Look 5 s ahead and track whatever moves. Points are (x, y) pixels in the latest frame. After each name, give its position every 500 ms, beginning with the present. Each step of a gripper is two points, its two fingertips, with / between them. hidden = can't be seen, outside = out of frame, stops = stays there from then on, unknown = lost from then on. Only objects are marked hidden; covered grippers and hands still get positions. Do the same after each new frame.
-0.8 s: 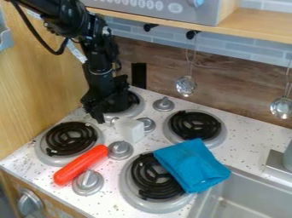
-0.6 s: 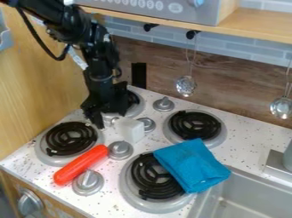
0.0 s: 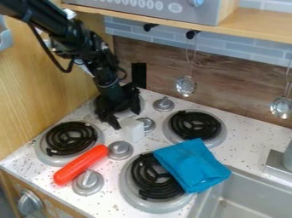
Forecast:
white salt shaker with silver cap: (129, 129) (129, 129) (129, 129) (128, 130) (127, 131) (128, 132) (130, 126) (124, 116) stops
black robot gripper: (118, 128)/(137, 113) (113, 123)/(133, 105) (112, 126)/(130, 110) (111, 129)/(127, 115) (111, 134)/(125, 120) (113, 137)/(125, 123) (114, 127)/(127, 114) (106, 114)/(119, 103) (105, 112)/(118, 100) (107, 113)/(120, 101) (107, 115)/(120, 103)

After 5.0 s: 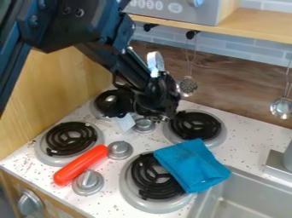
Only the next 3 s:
white salt shaker with silver cap: (122, 116) (126, 123) (121, 125) stops
black robot gripper: (107, 115)/(120, 103) (113, 123)/(126, 111) (110, 135)/(129, 112) (113, 133)/(130, 111) (116, 131)/(131, 110) (117, 131)/(133, 113) (117, 133)/(135, 116)

